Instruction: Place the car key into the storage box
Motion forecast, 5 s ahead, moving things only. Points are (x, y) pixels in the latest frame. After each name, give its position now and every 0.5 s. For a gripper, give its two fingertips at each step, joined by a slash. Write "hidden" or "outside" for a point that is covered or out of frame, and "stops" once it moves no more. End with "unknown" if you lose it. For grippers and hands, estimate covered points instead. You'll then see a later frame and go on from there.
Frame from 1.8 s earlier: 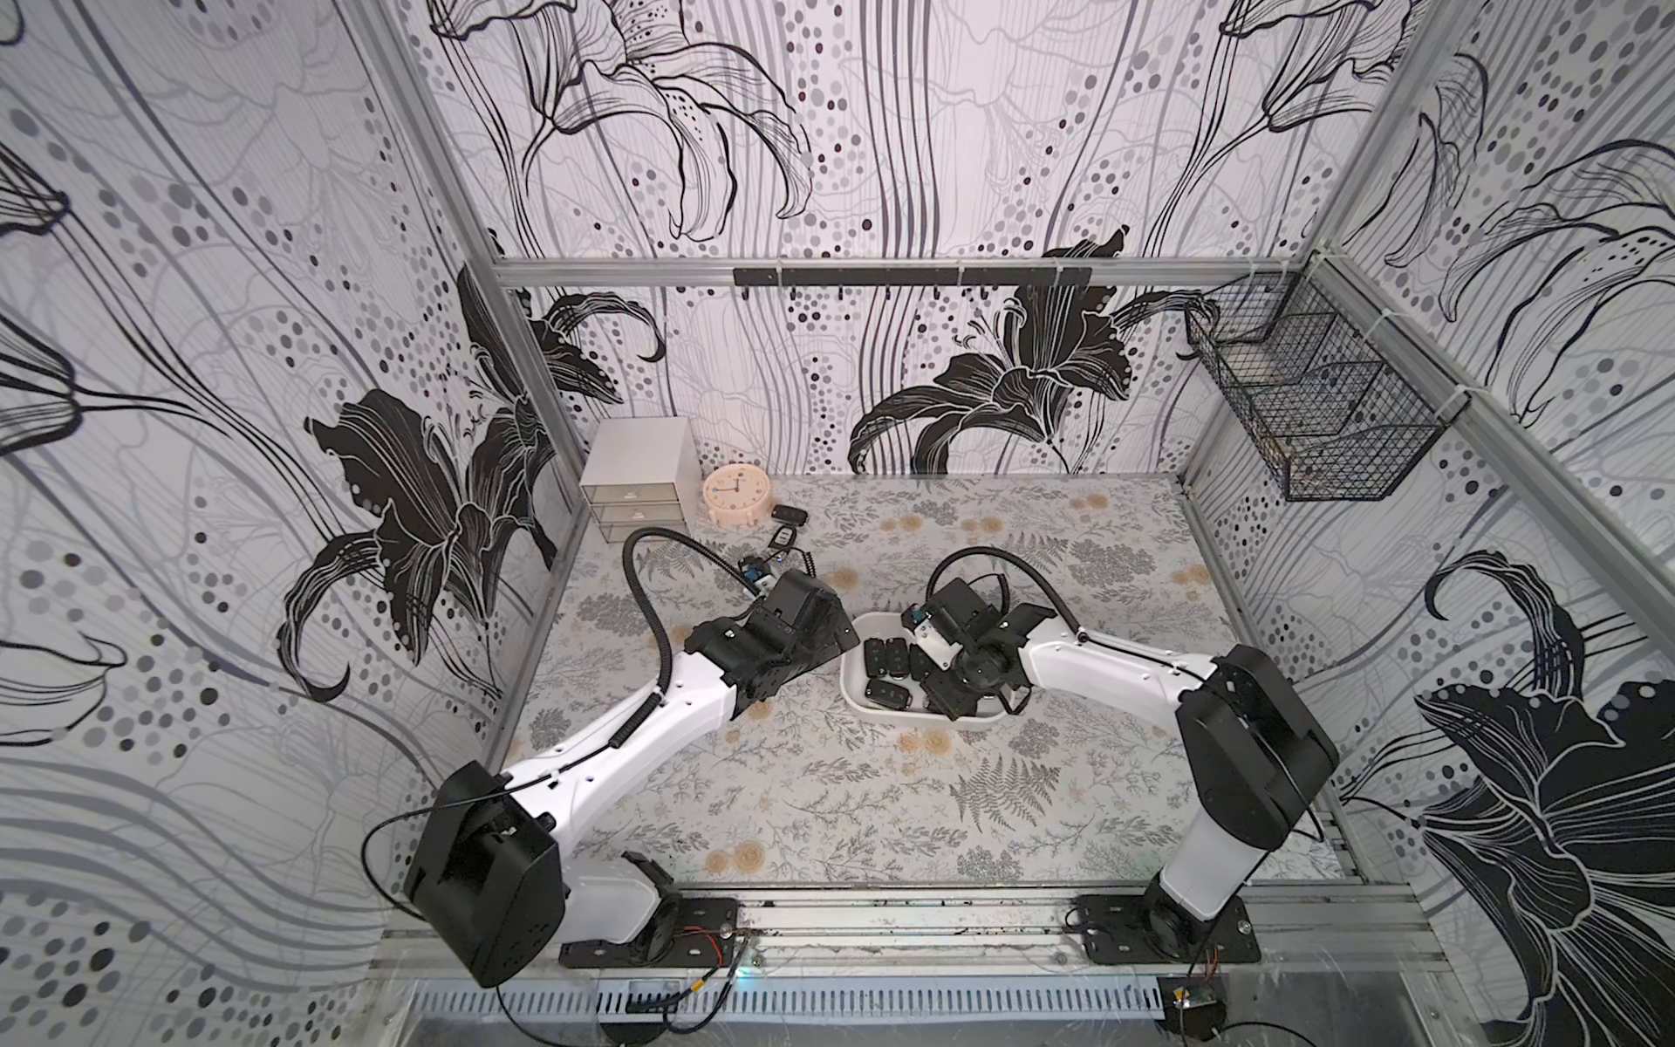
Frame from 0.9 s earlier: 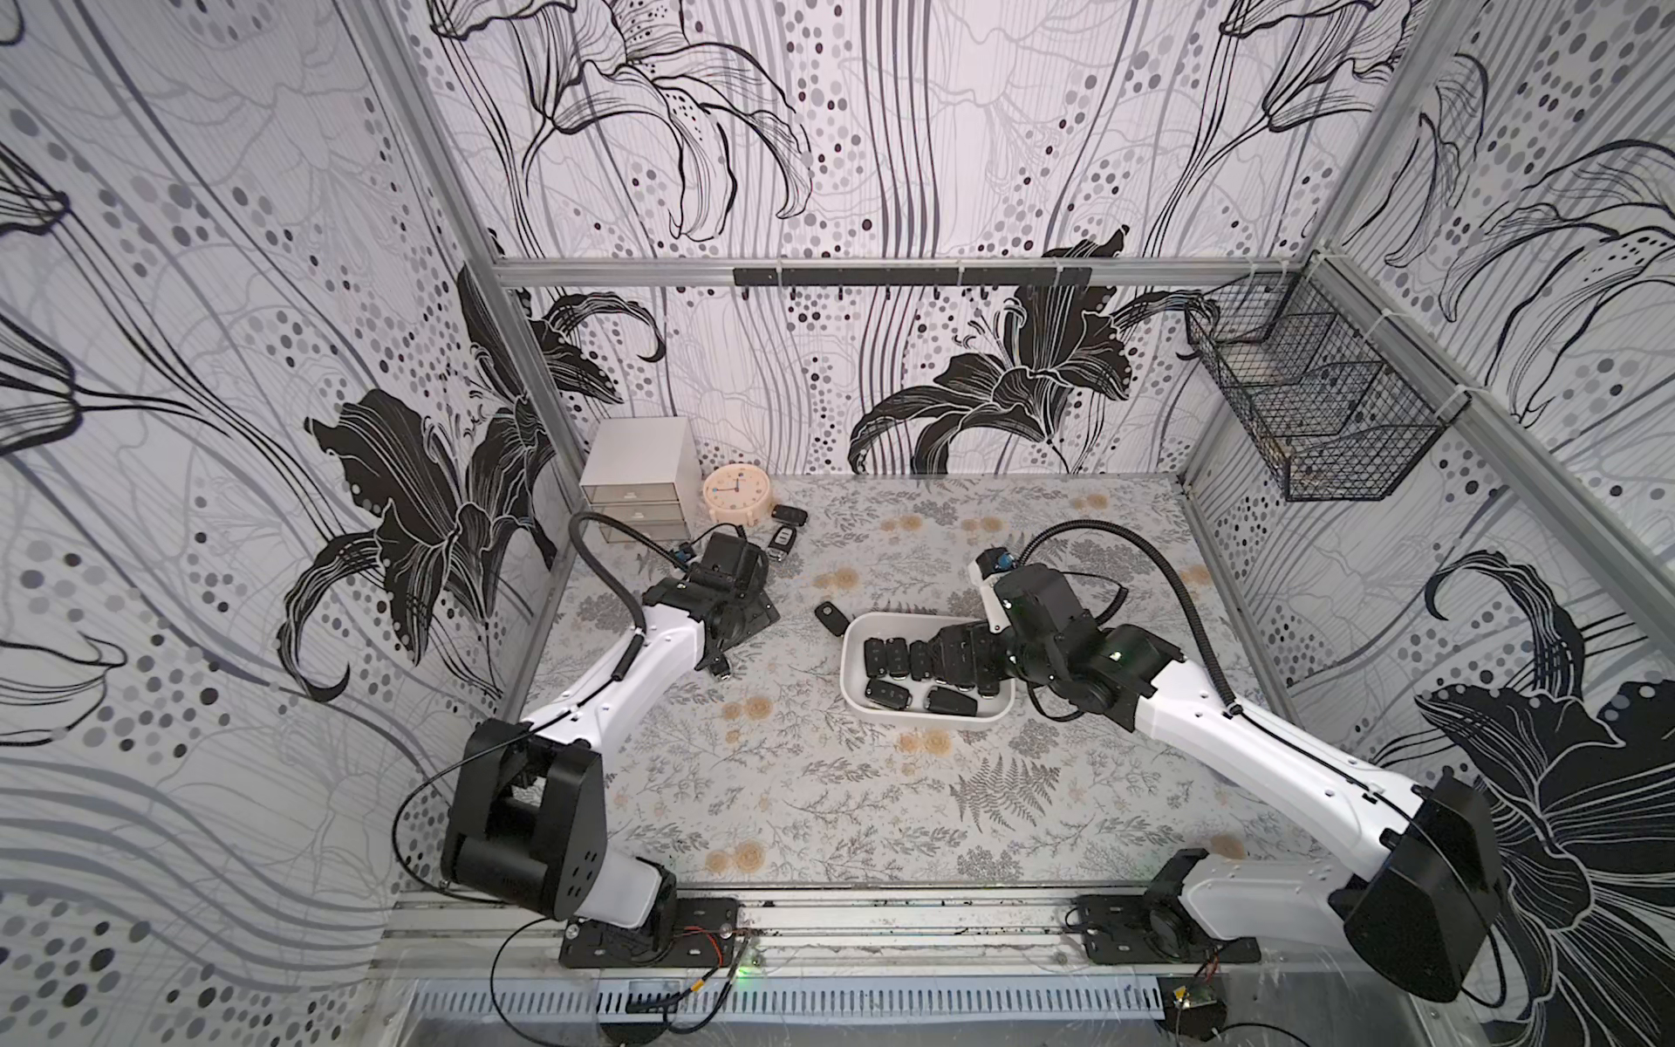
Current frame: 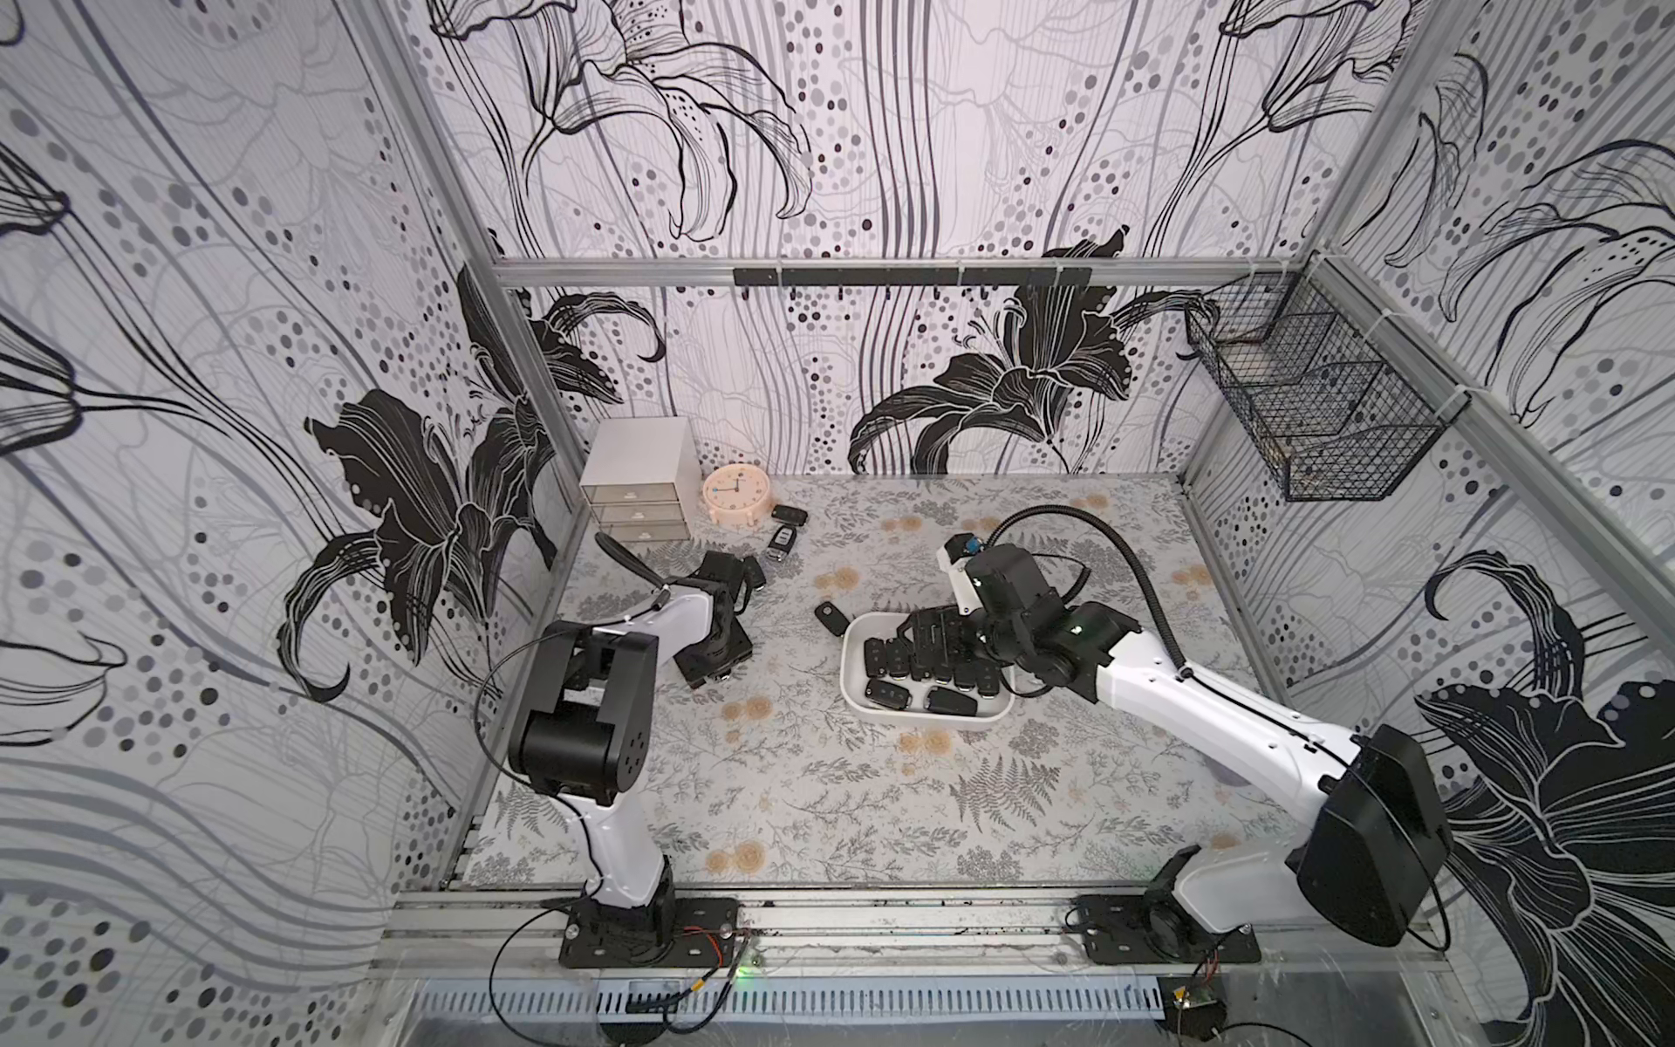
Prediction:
slim black car key: (717, 667) hidden hidden hidden hidden (886, 670) (877, 673) (870, 676) stops
robot's left gripper: (701, 675)/(731, 658) (708, 666)/(729, 655) (760, 641)/(783, 632) (844, 633)/(868, 628) (885, 649)/(909, 646) (863, 651)/(887, 648) (856, 668)/(880, 666) (851, 669)/(887, 666) (858, 631)/(894, 627) (860, 654)/(874, 653) (854, 669)/(864, 667)
robot's right gripper: (899, 633)/(958, 622) (896, 633)/(954, 623) (914, 660)/(971, 657) (942, 668)/(999, 665) (963, 686)/(1023, 679) (961, 691)/(1021, 682) (959, 694)/(1020, 684) (958, 694)/(1019, 685) (950, 686)/(1010, 677) stops

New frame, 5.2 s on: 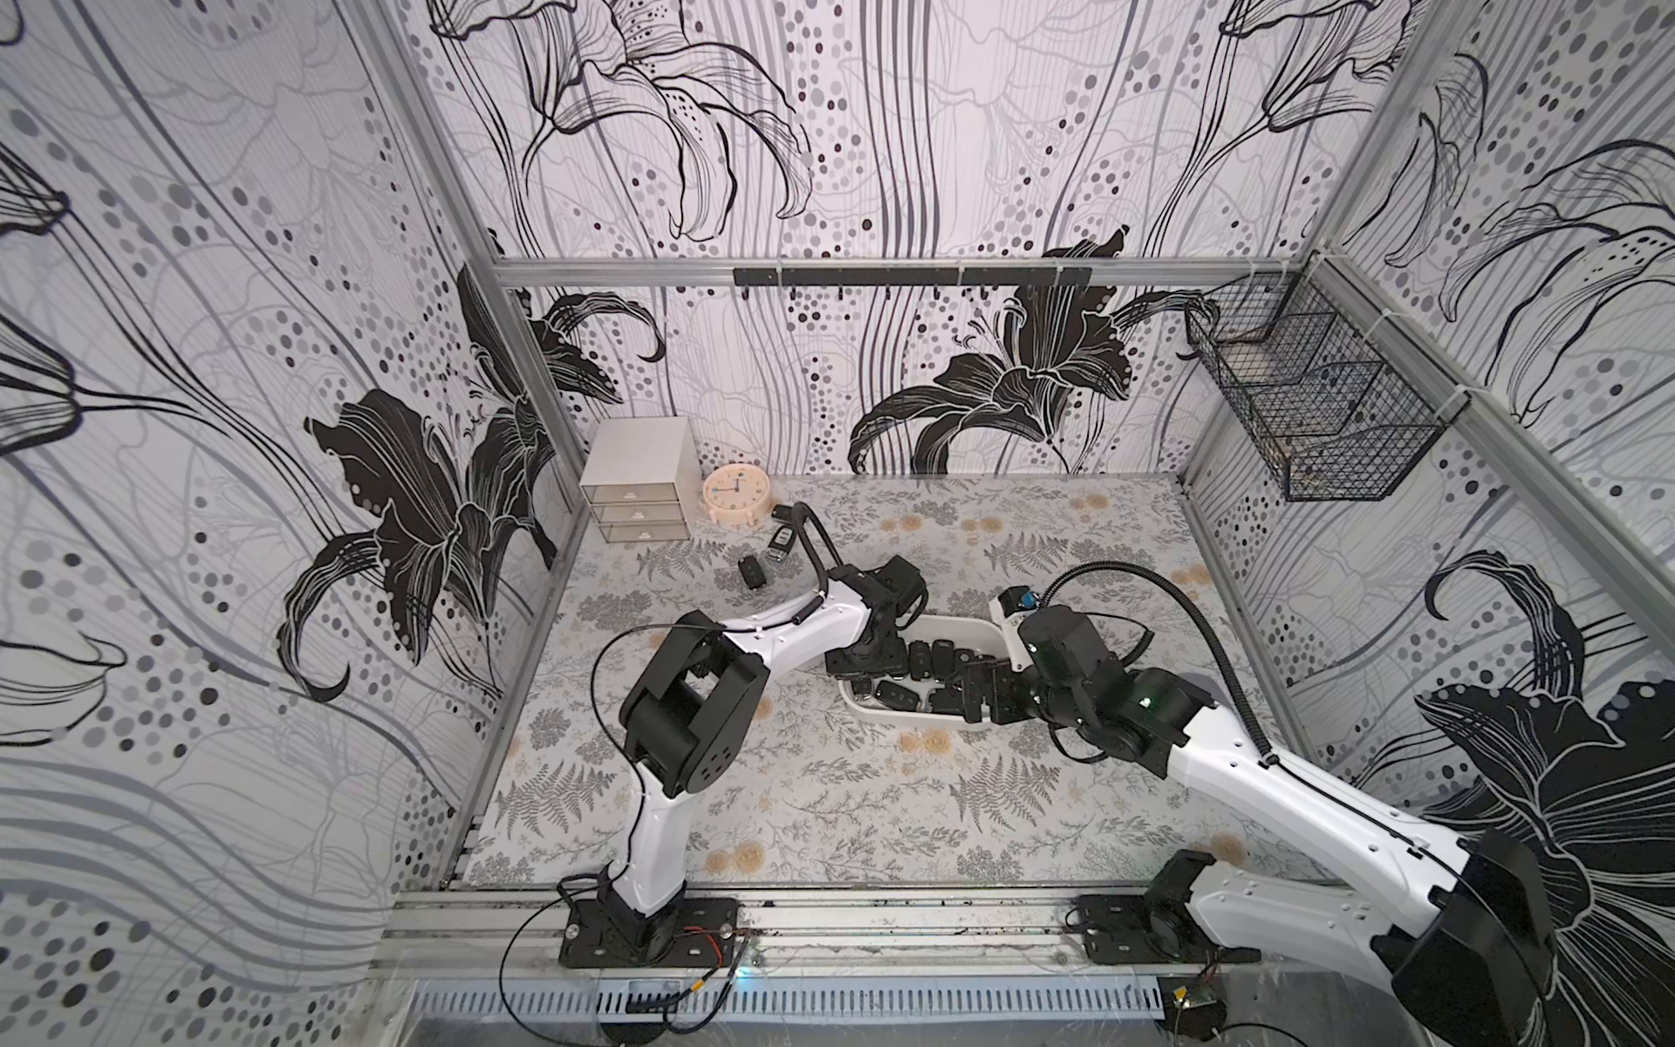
black car key: (751, 571) (751, 571) (751, 571) hidden hidden (752, 572) (756, 576) (762, 582) (811, 602) (852, 638) (877, 665)
robot's left gripper: (854, 669)/(864, 668) (855, 652)/(873, 650) (830, 617)/(864, 610) (768, 589)/(826, 566) (740, 586)/(786, 564) (725, 577)/(760, 559) (735, 571)/(751, 563) (740, 581)/(757, 573) (798, 590)/(818, 582) (859, 630)/(881, 627) (863, 655)/(884, 654)
robot's right gripper: (946, 685)/(1006, 674) (944, 678)/(1004, 667) (942, 674)/(1002, 663) (933, 649)/(993, 639) (911, 625)/(972, 615) (900, 620)/(959, 609) (898, 618)/(957, 606) (900, 622)/(959, 612) (921, 644)/(980, 635) (944, 664)/(1002, 655) (951, 671)/(1009, 664)

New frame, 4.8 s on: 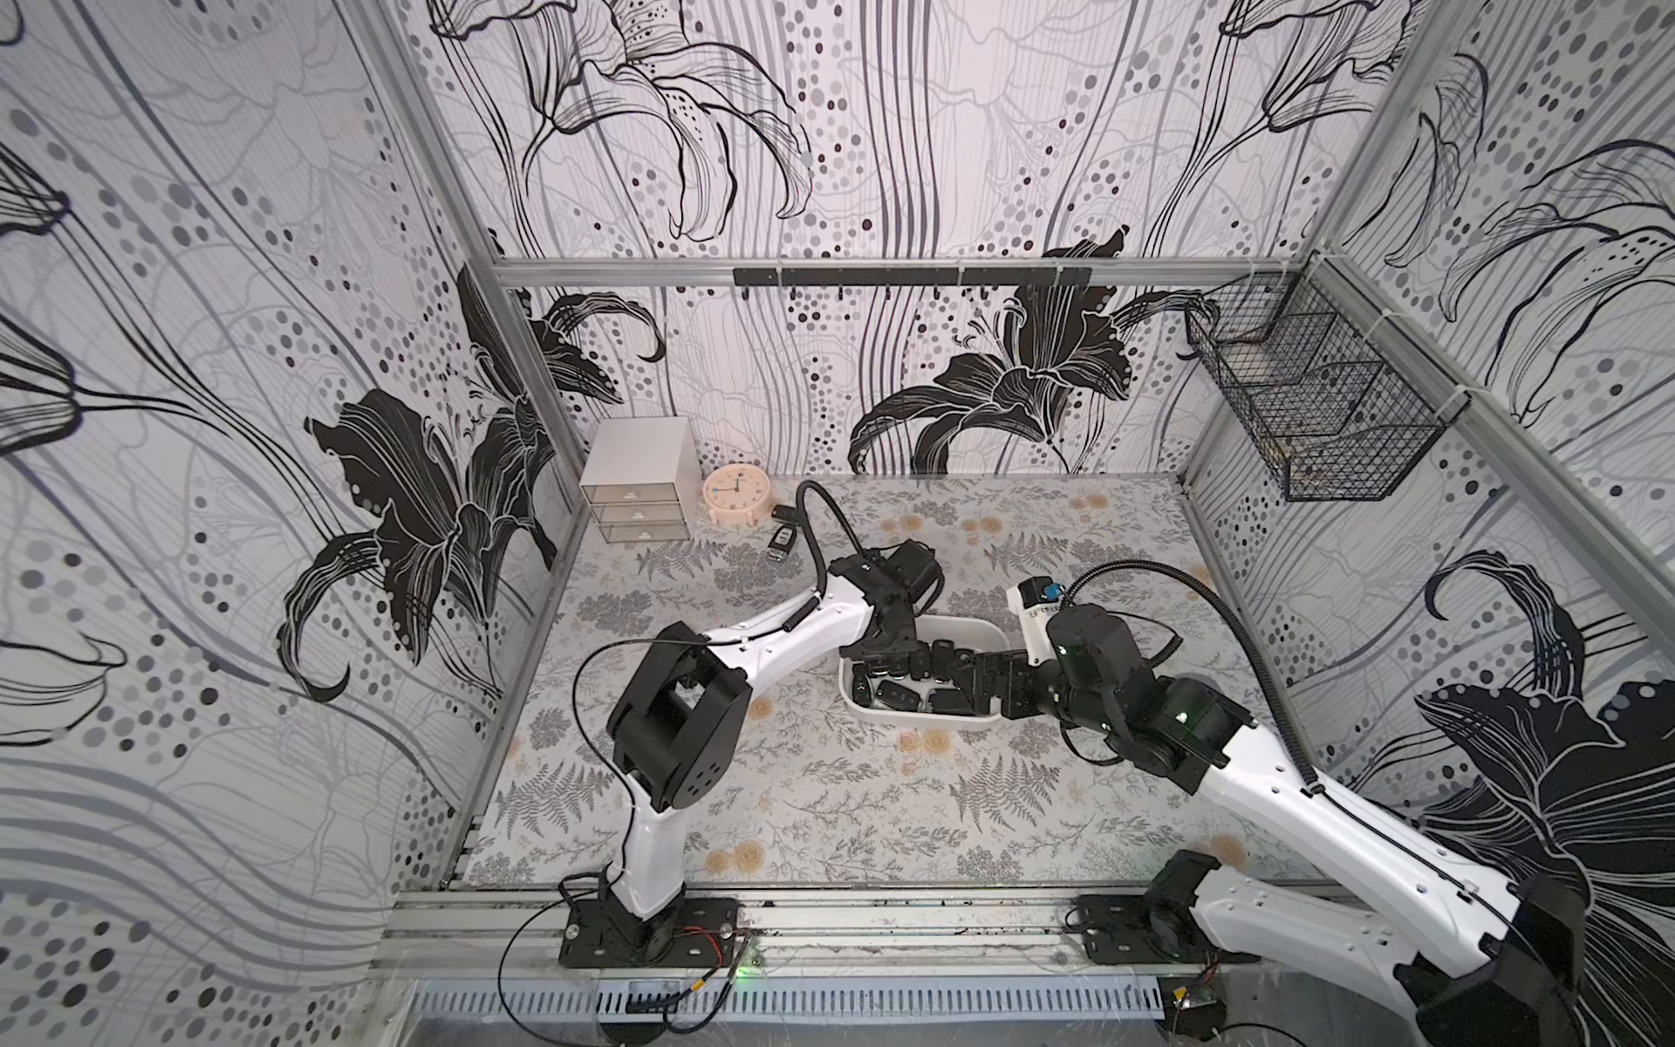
robot's left gripper: (867, 644)/(888, 642) (858, 657)/(878, 656) (852, 656)/(884, 655) (844, 619)/(882, 615) (856, 633)/(876, 631) (859, 659)/(878, 657) (880, 658)/(899, 656) (871, 661)/(904, 657) stops

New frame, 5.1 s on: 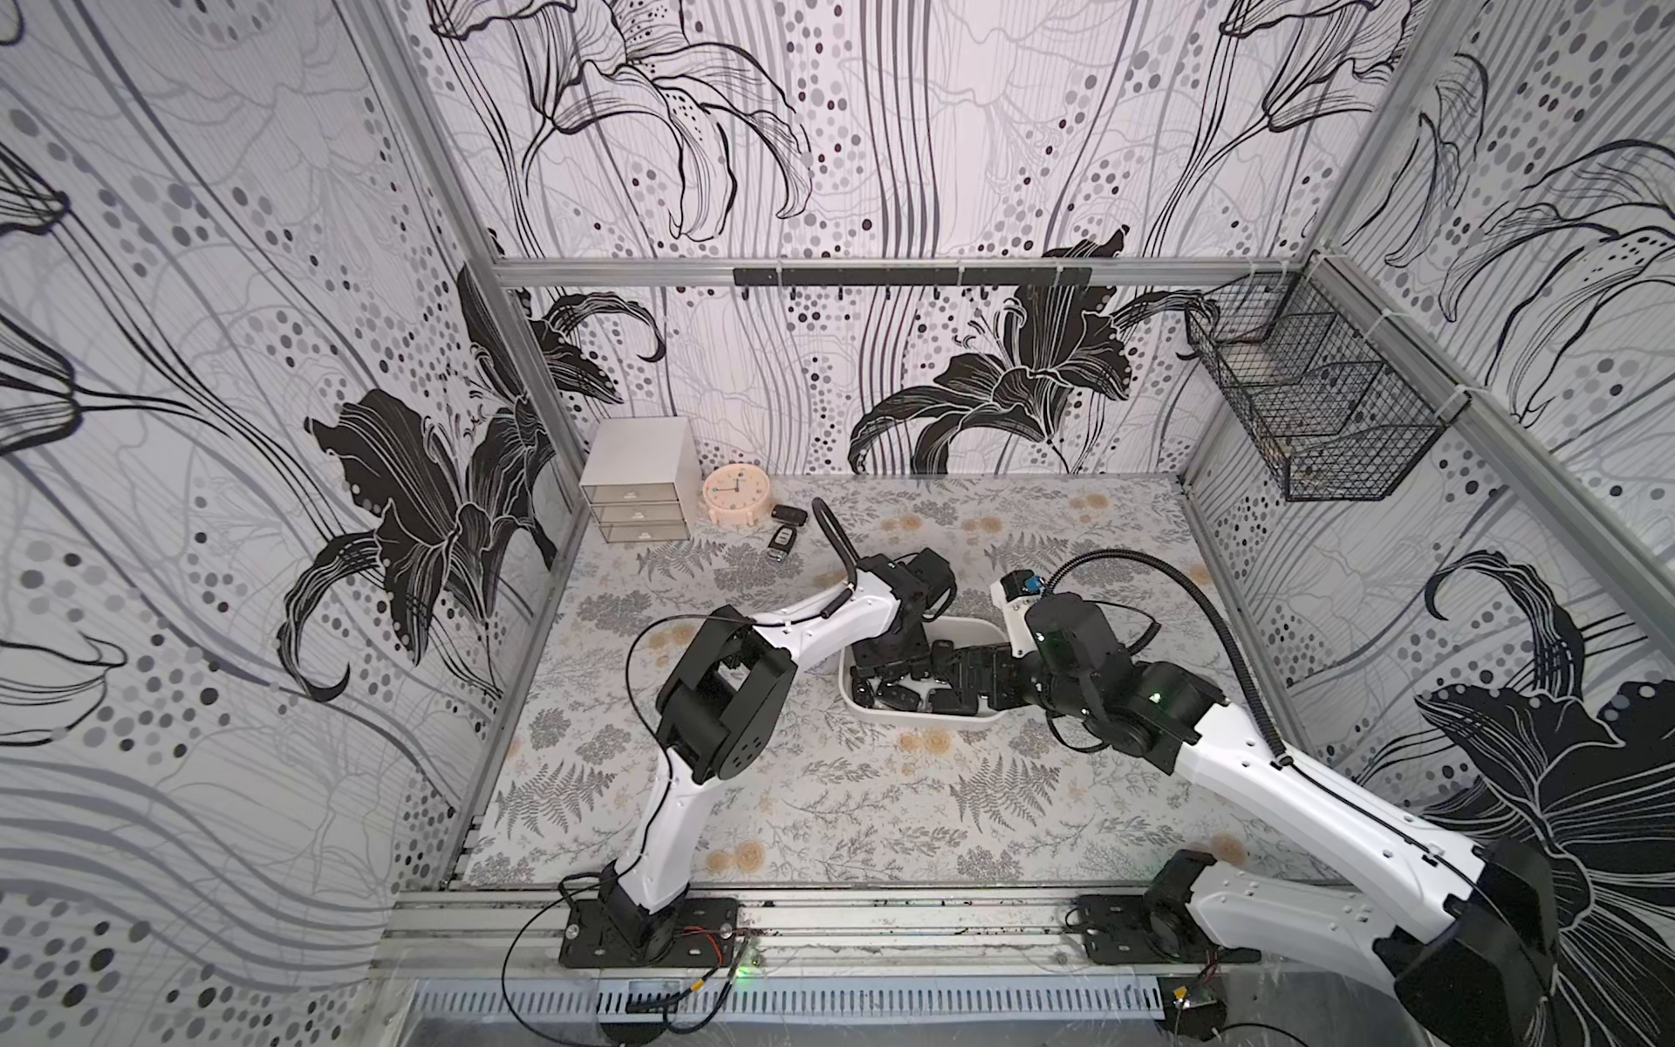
black and silver car key: (783, 539) (783, 539) hidden hidden hidden hidden (780, 605) (784, 637) (787, 657) (788, 666) (834, 669)
robot's left gripper: (868, 664)/(901, 657) (843, 620)/(903, 604) (780, 577)/(839, 559) (749, 544)/(797, 538) (752, 540)/(795, 540) (761, 546)/(785, 544) (766, 596)/(790, 593) (776, 652)/(802, 647) (774, 652)/(799, 648) (774, 666)/(798, 661) (846, 637)/(872, 632)
robot's right gripper: (940, 667)/(999, 658) (930, 661)/(988, 652) (904, 631)/(959, 620) (883, 604)/(939, 591) (886, 607)/(944, 594) (889, 609)/(948, 604) (905, 622)/(963, 620) (909, 656)/(963, 641) (901, 665)/(952, 644) (898, 666)/(949, 645) (924, 688)/(973, 664)

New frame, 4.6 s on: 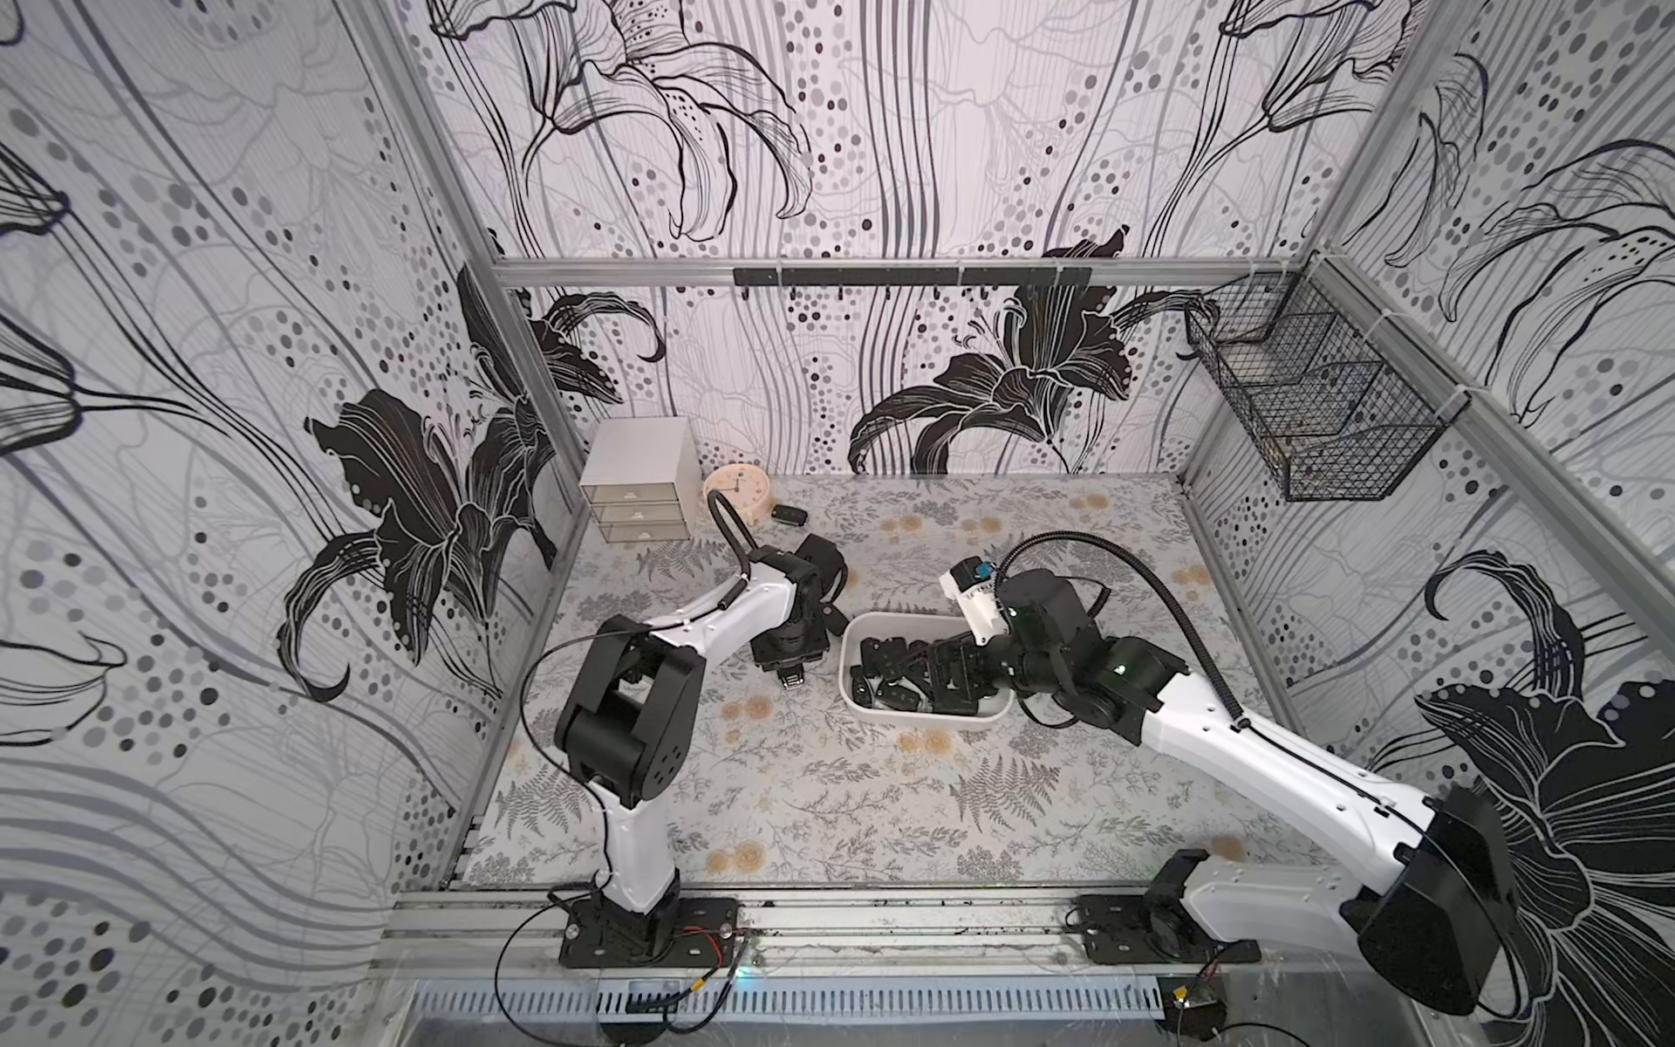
black and silver car key: (788, 667) (841, 669) (894, 671) (926, 673) hidden hidden hidden (984, 670) hidden hidden hidden
robot's left gripper: (778, 663)/(802, 657) (859, 636)/(885, 631) (897, 651)/(921, 648) (919, 653)/(943, 650) (955, 672)/(980, 670) (952, 676)/(989, 672) (940, 652)/(985, 647) (865, 626)/(928, 611) (808, 612)/(856, 588) (806, 621)/(845, 600) (810, 626)/(838, 609)
robot's right gripper: (900, 668)/(951, 647) (929, 690)/(978, 667) (948, 694)/(1001, 672) (949, 696)/(1002, 674) (973, 707)/(1028, 689) (975, 709)/(1030, 693) (971, 709)/(1026, 693) (944, 694)/(998, 678) (907, 655)/(962, 641) stops

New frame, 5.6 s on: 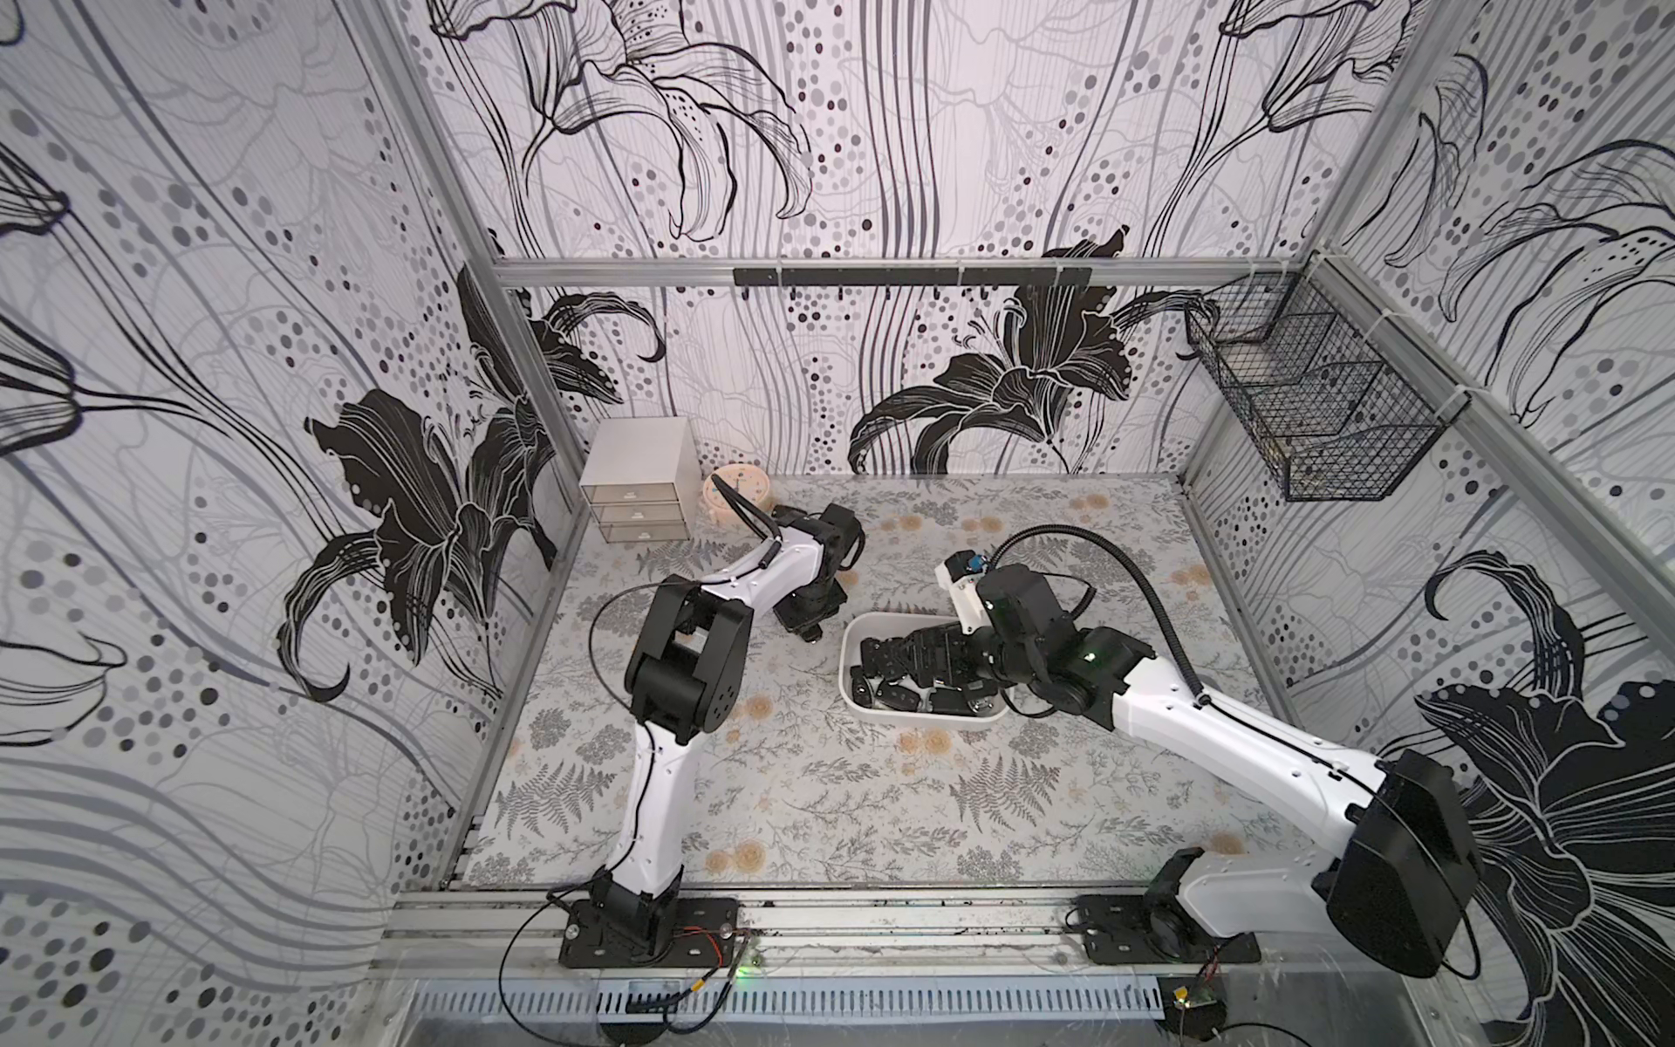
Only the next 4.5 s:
rounded black car key: (809, 628) (859, 630) (901, 645) (919, 675) (918, 681) (916, 683) hidden hidden (916, 683) (916, 683)
robot's left gripper: (793, 625)/(809, 616) (820, 599)/(839, 591) (893, 629)/(913, 625) (902, 644)/(922, 641) (892, 645)/(920, 643) (885, 633)/(922, 628) (875, 662)/(901, 657) (872, 684)/(898, 680) (865, 673)/(891, 670) (850, 663)/(885, 657)
robot's right gripper: (894, 652)/(948, 639) (907, 661)/(961, 647) (936, 677)/(990, 661) stops

